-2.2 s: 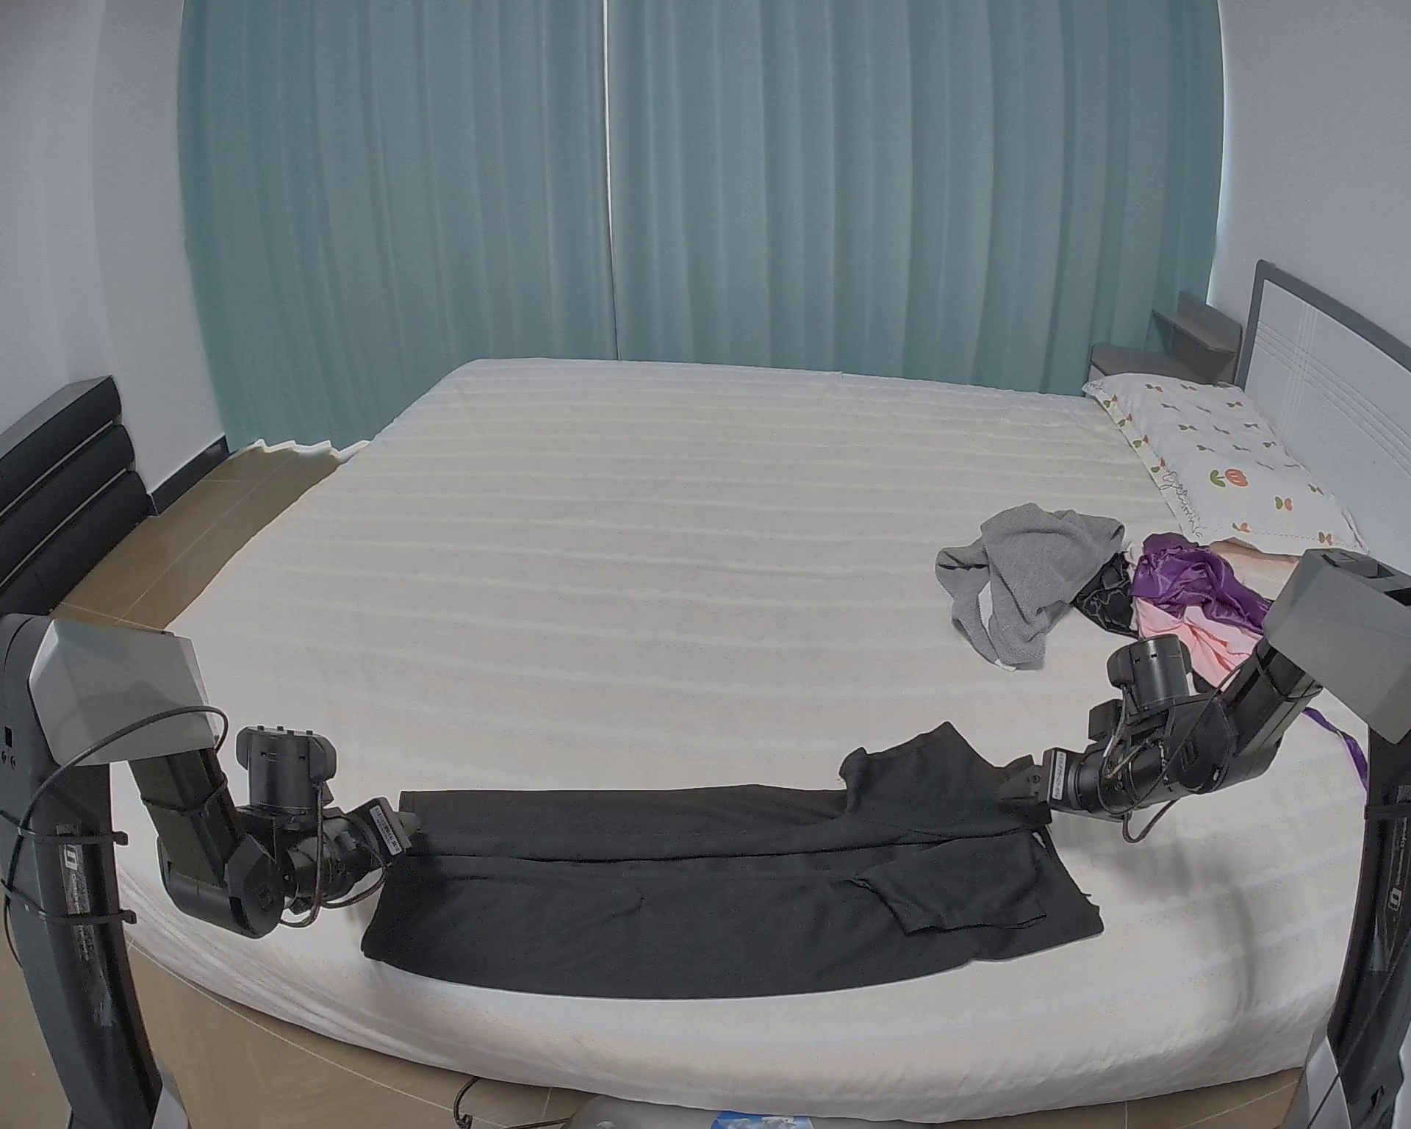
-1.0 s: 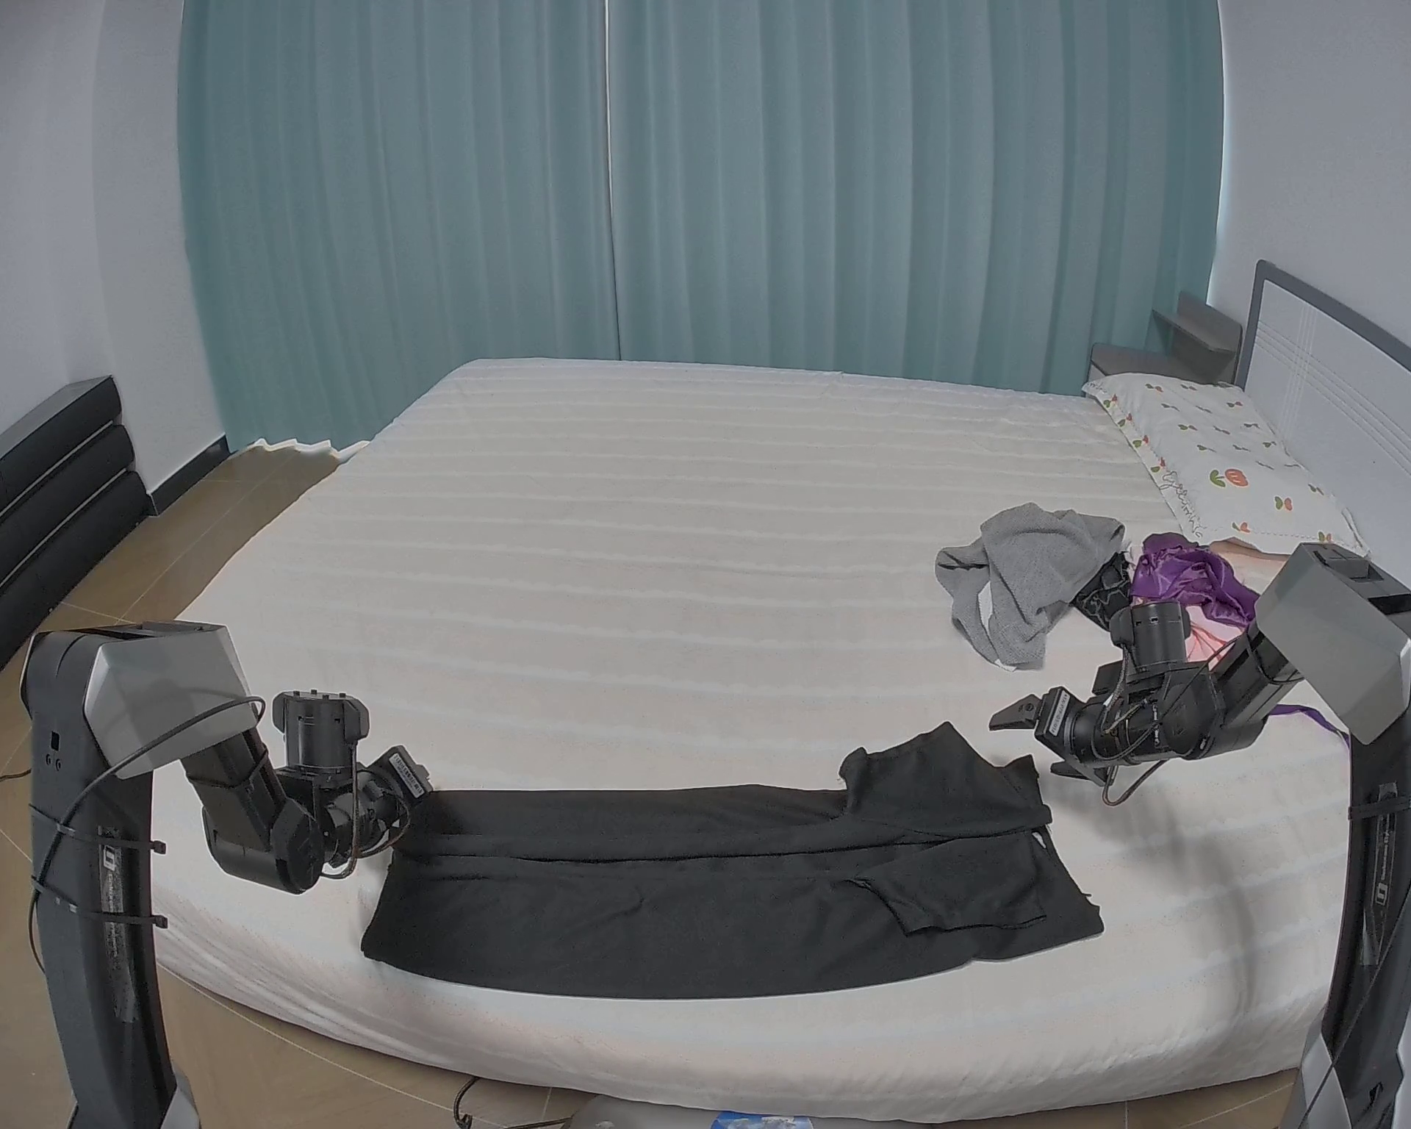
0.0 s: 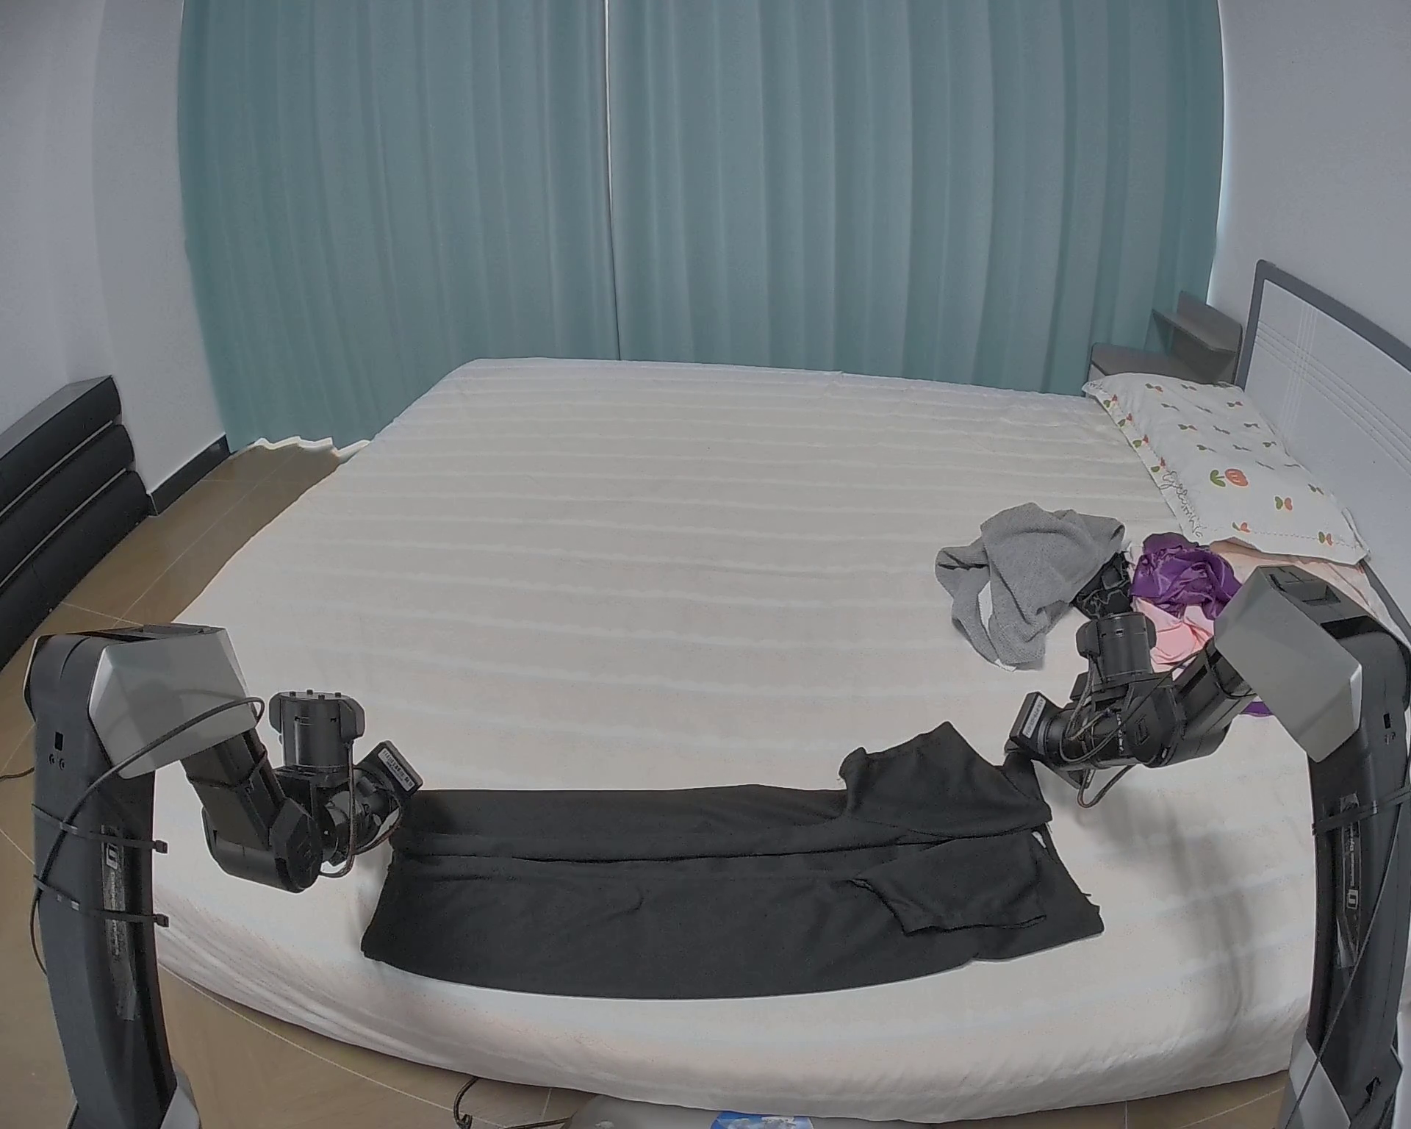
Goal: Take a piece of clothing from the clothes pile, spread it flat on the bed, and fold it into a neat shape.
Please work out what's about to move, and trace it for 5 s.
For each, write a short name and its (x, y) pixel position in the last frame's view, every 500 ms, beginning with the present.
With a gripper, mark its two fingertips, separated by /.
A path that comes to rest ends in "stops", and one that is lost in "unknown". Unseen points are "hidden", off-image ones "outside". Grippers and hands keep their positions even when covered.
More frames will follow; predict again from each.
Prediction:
black short-sleeved dress: (745, 878) (747, 875) (747, 873) (747, 873) (747, 873) (747, 872) (747, 871) (745, 860) (743, 853) stops
robot's left gripper: (394, 783)/(398, 780) (394, 782)/(398, 779) (400, 782)/(403, 779) (411, 782)/(414, 779) (375, 802)/(429, 755) (394, 811)/(451, 774) (409, 777)/(413, 774) (406, 751)/(409, 748) (398, 764)/(432, 737) (368, 790)/(424, 732) (363, 830)/(415, 761)
robot's right gripper: (1011, 748)/(1014, 750) (1028, 730)/(1031, 733) (1042, 732)/(1045, 735) (1041, 736)/(1044, 738) (1040, 736)/(1043, 739) (1037, 736)/(1041, 738) (1038, 736)/(1042, 738) (1042, 733)/(1046, 736) (1021, 721)/(1066, 753) (1003, 694)/(1065, 741) (995, 728)/(1056, 794)

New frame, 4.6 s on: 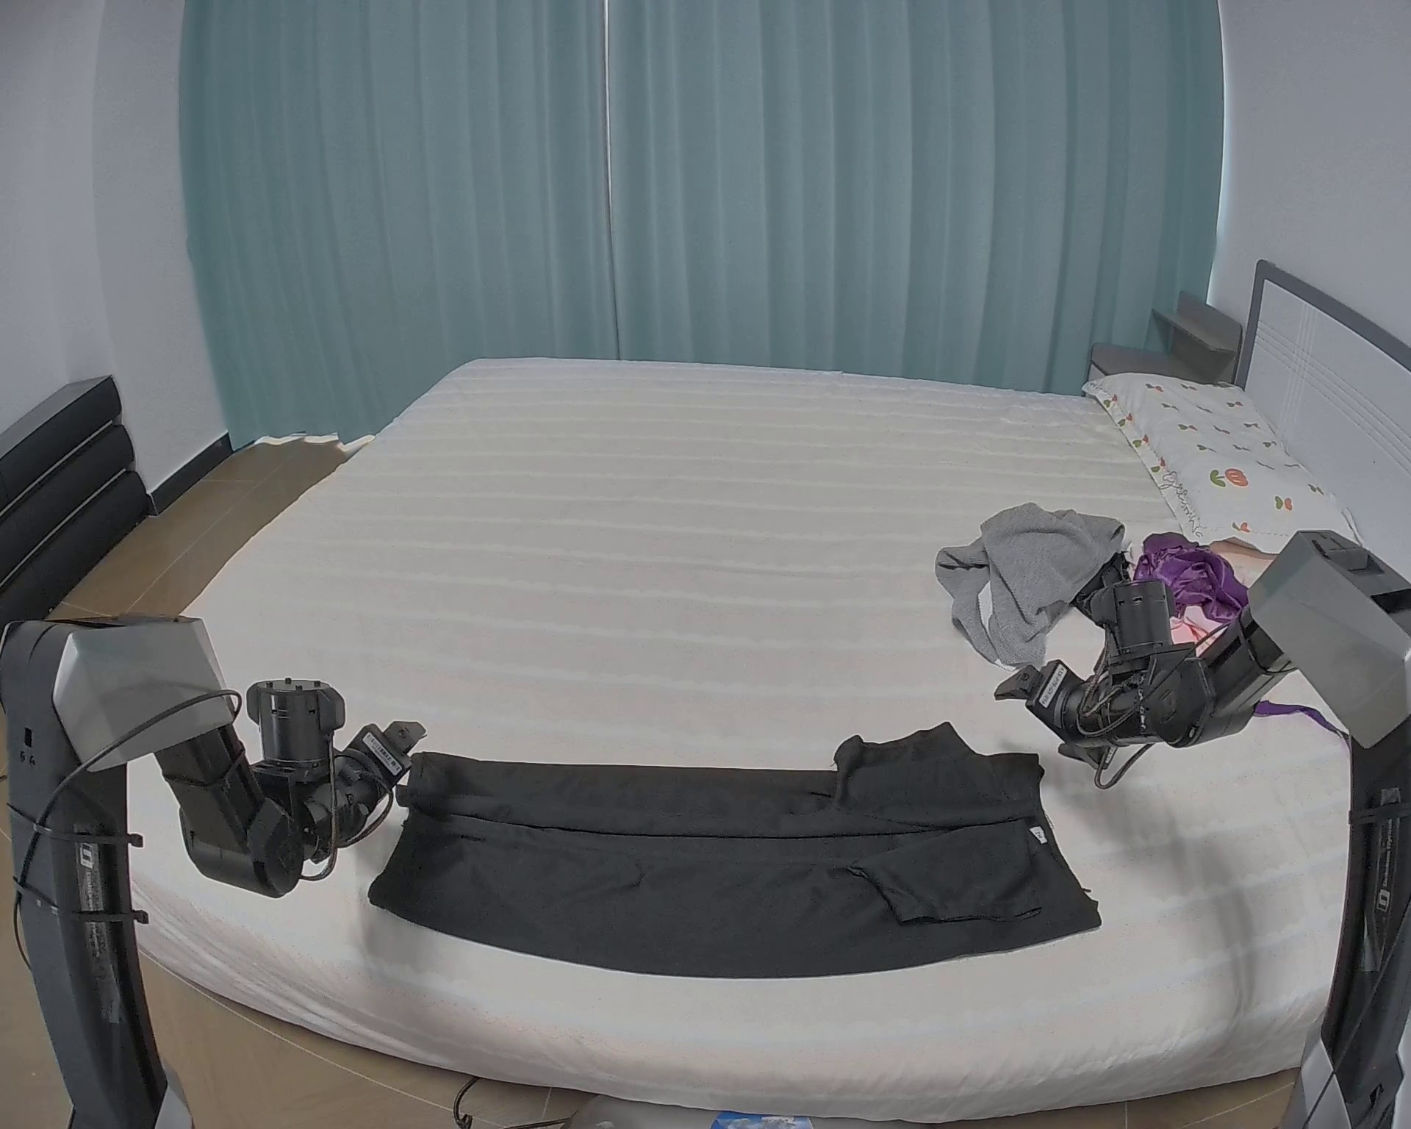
black short-sleeved dress: (743, 853) (743, 840) (743, 811) (743, 809) (743, 809) (743, 809) (743, 809) (743, 811) (743, 824) (743, 842) (743, 849)
robot's left gripper: (364, 794)/(419, 733) (363, 841)/(416, 772) (379, 872)/(437, 807) (391, 854)/(445, 804) (411, 837)/(415, 833) (411, 839)/(415, 835) (404, 832)/(408, 828) (389, 832)/(393, 828) (377, 861)/(382, 857) (369, 883)/(373, 880) (343, 911)/(409, 871)
robot's right gripper: (1000, 698)/(1060, 750) (993, 730)/(1052, 798) (993, 763)/(1041, 836) (998, 806)/(1049, 874) (996, 839)/(1051, 901) (988, 831)/(1026, 873) (1021, 853)/(1024, 857) (1034, 861)/(1037, 865) (1038, 895)/(1042, 898) (1041, 912)/(1044, 915) (1014, 908)/(1065, 943)

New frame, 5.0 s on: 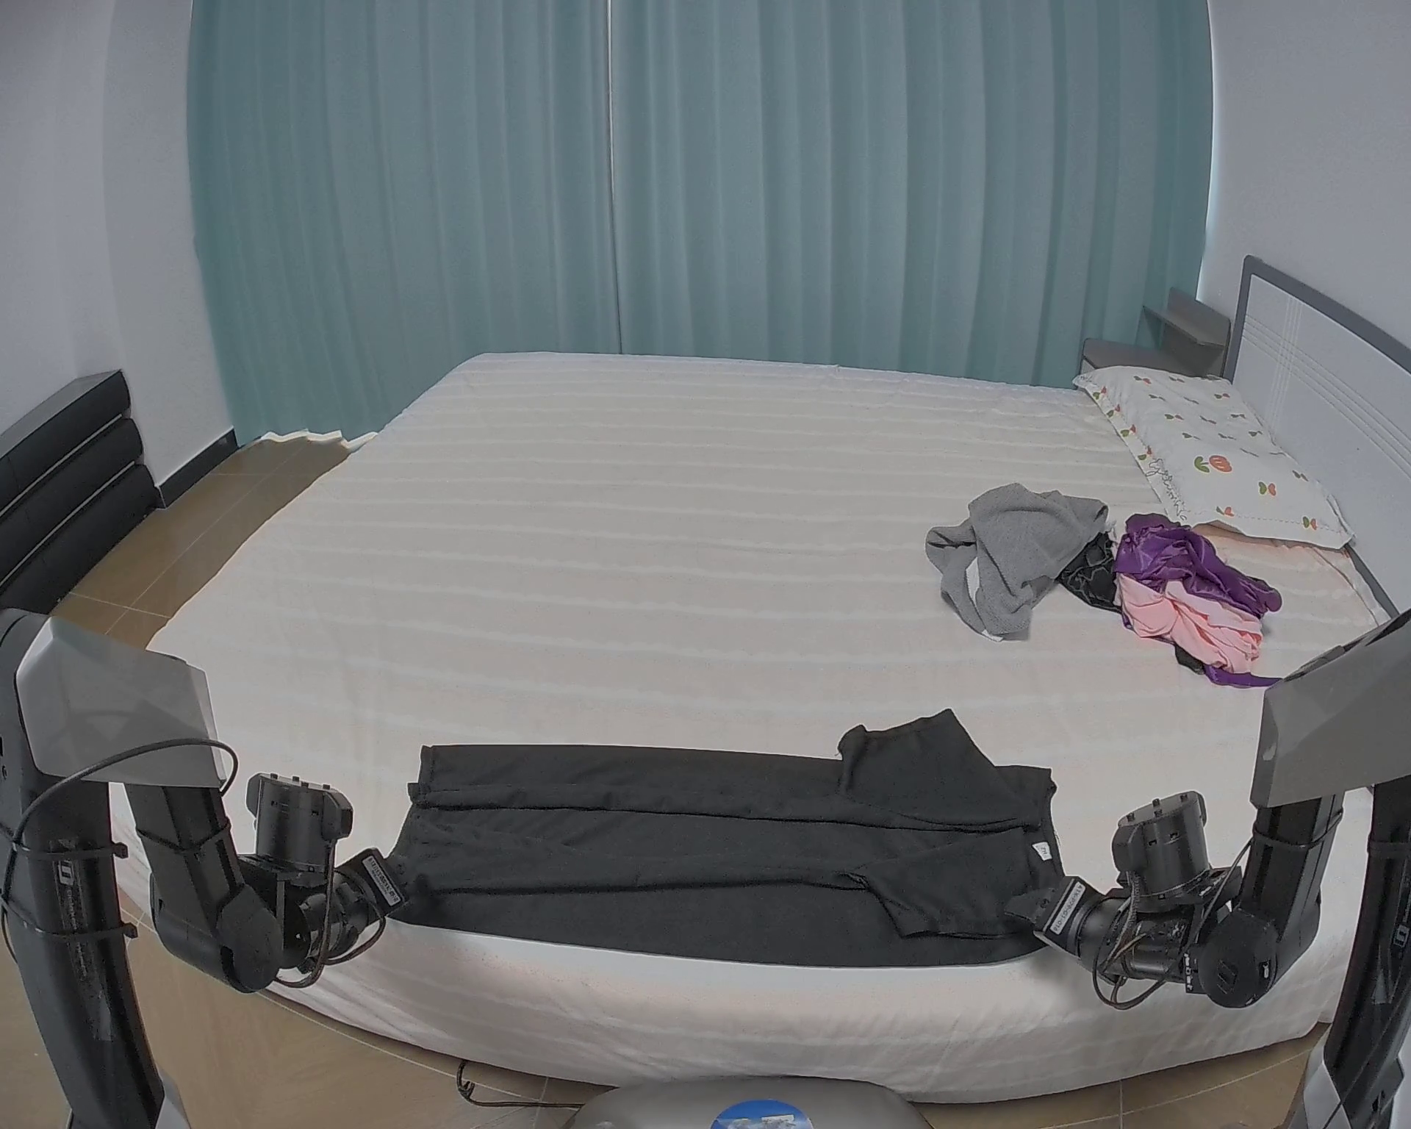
robot's left gripper: (343, 911)/(409, 871) (346, 861)/(416, 809) (386, 825)/(458, 780) (419, 820)/(423, 818) (404, 814)/(408, 811) (405, 815)/(409, 812) (407, 816)/(411, 813) (400, 808)/(404, 806) (405, 815)/(410, 812) (373, 842)/(441, 794) (360, 820)/(419, 760)
robot's right gripper: (1014, 908)/(1065, 943) (1049, 829)/(1115, 878) (1039, 791)/(1107, 832) (1006, 818)/(1075, 848) (977, 822)/(1044, 848) (972, 821)/(1037, 847) (991, 842)/(1017, 851) (1030, 827)/(1034, 829) (1029, 827)/(1033, 829) (1003, 800)/(1067, 831) (1042, 741)/(1096, 792)

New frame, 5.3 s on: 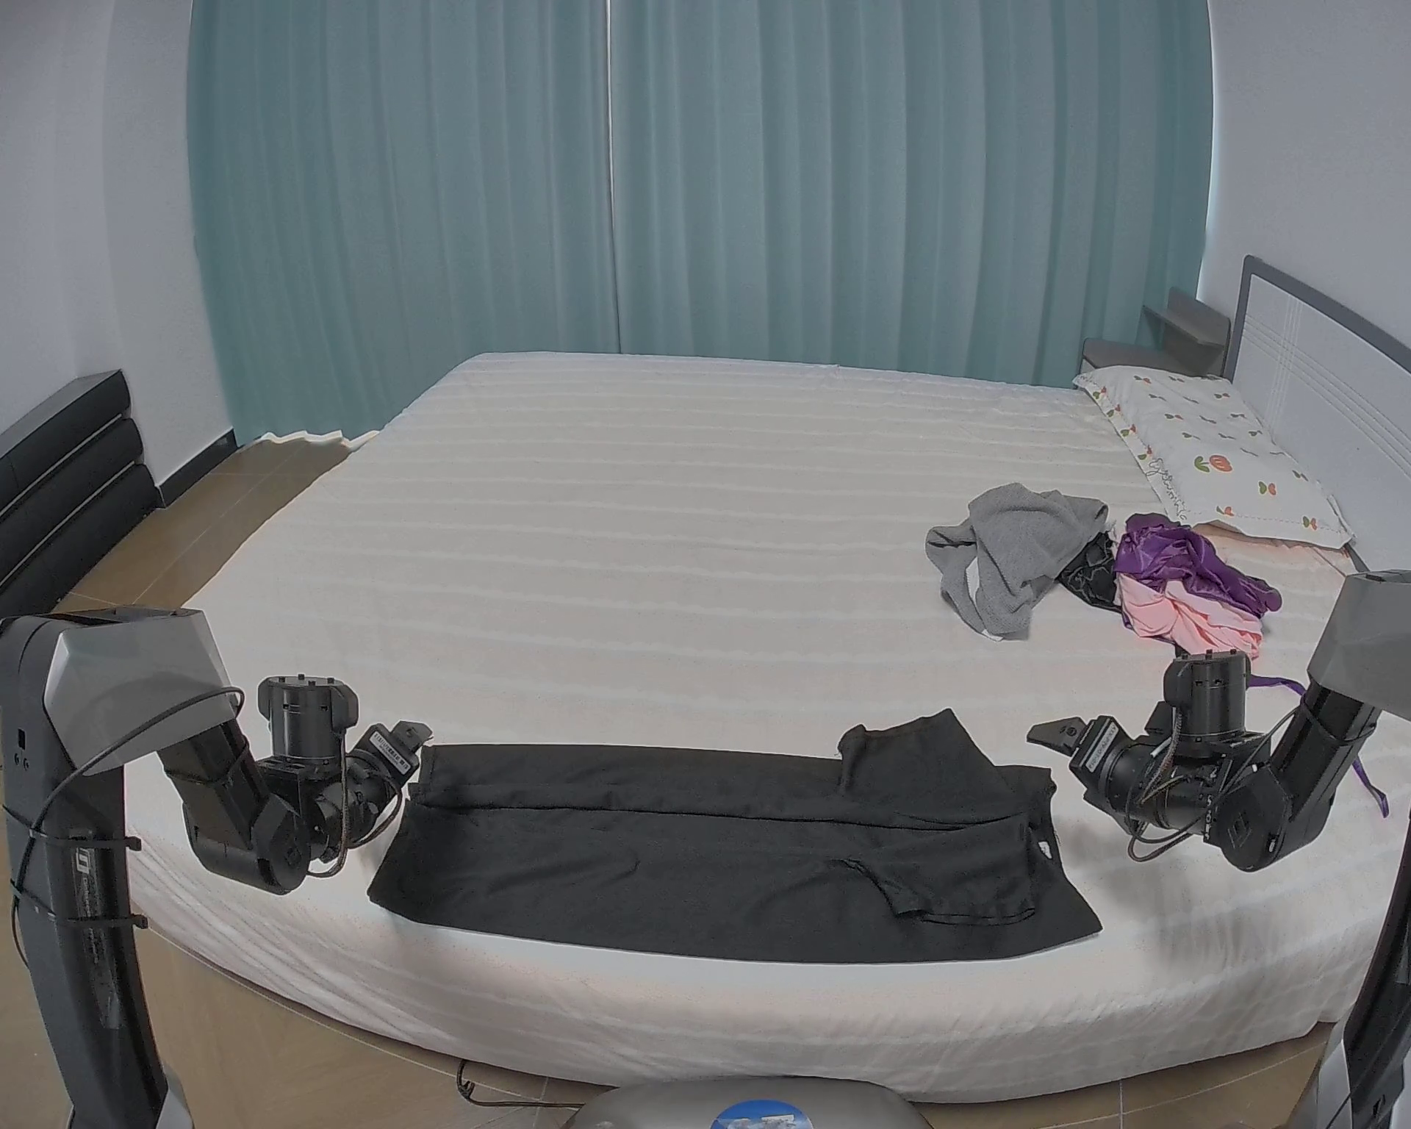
robot's left gripper: (372, 800)/(426, 735) (395, 802)/(450, 740) (421, 784)/(424, 781) (418, 789)/(421, 786) (417, 791)/(420, 788) (397, 813)/(429, 778) (375, 820)/(431, 756) (373, 819)/(429, 755) (373, 819)/(429, 755) (371, 816)/(427, 752) (372, 807)/(428, 743)
robot's right gripper: (1032, 737)/(1086, 795) (1014, 742)/(1070, 801) (997, 747)/(1057, 806) (963, 762)/(1030, 813) (968, 738)/(1036, 785) (943, 744)/(1014, 777) (936, 760)/(1004, 788) (995, 791)/(998, 792) (1014, 807)/(1018, 808) (1020, 843)/(1024, 845) (1022, 845)/(1029, 847)

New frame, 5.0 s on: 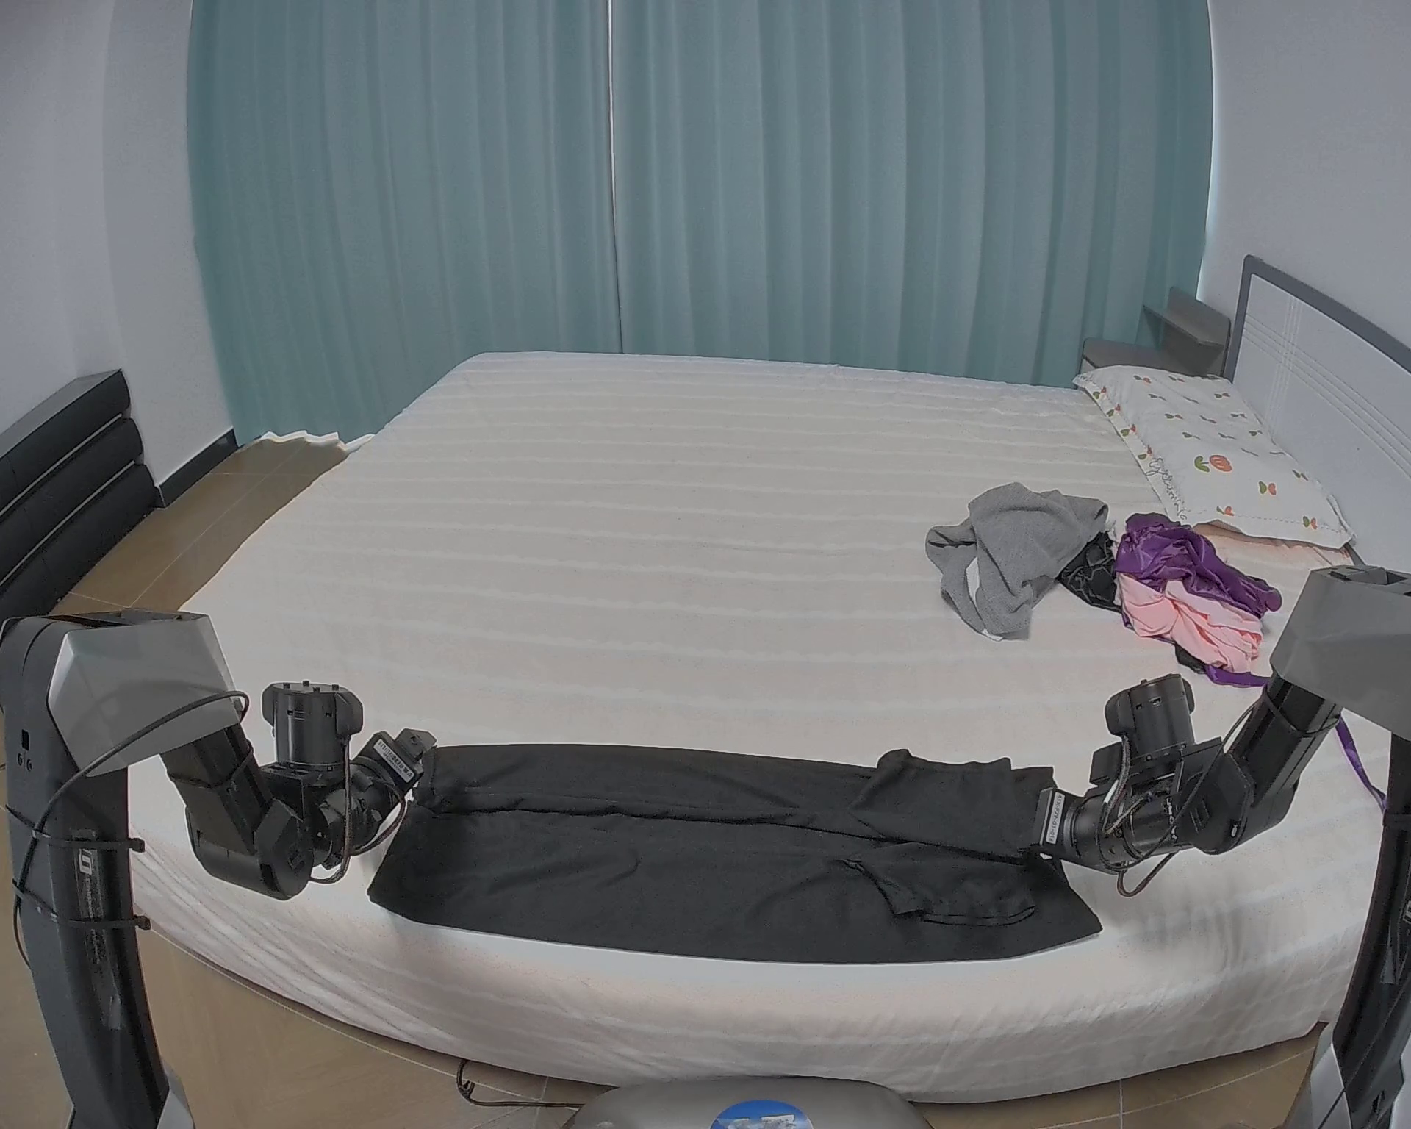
robot's left gripper: (372, 807)/(428, 743) (391, 769)/(449, 709) (419, 762)/(452, 739) (408, 730)/(411, 727) (409, 732)/(412, 729) (410, 731)/(413, 728) (381, 754)/(438, 700) (387, 780)/(456, 746) (402, 805)/(475, 783) (406, 802)/(480, 781) (426, 810)/(468, 798)
robot's right gripper: (1022, 845)/(1029, 847) (1003, 786)/(1074, 820) (1016, 743)/(1082, 784) (990, 749)/(1058, 790) (1019, 753)/(1026, 757) (1027, 750)/(1031, 753) (994, 726)/(1058, 781) (1000, 755)/(1059, 816) (987, 804)/(1044, 862) stops

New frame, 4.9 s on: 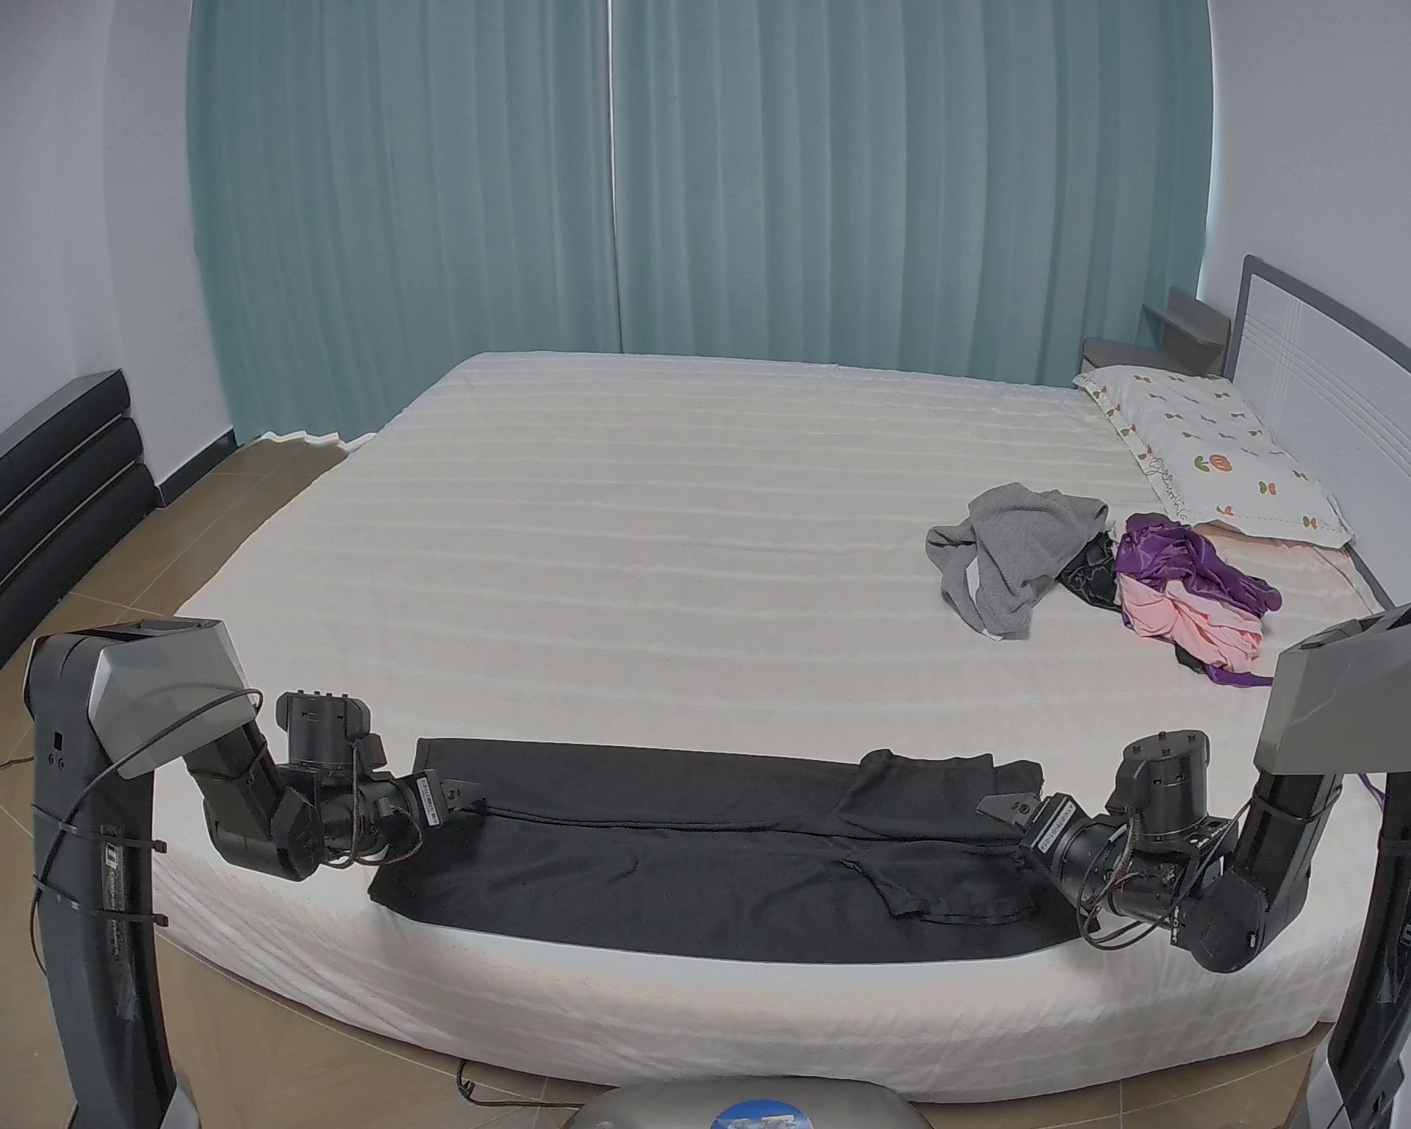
black short-sleeved dress: (734, 853) (733, 852) (731, 843) (727, 823) (724, 810) (704, 808) (658, 812) (615, 818) (558, 822) (553, 825) (548, 828)
robot's left gripper: (414, 812)/(479, 794) (442, 804)/(448, 803) (435, 787)/(441, 784) (439, 783)/(444, 780) (447, 754)/(453, 751) (445, 738)/(450, 735) (479, 723)/(485, 720) (543, 704)/(550, 701) (614, 709)/(621, 706) (620, 731)/(660, 717) (579, 753)/(664, 700)

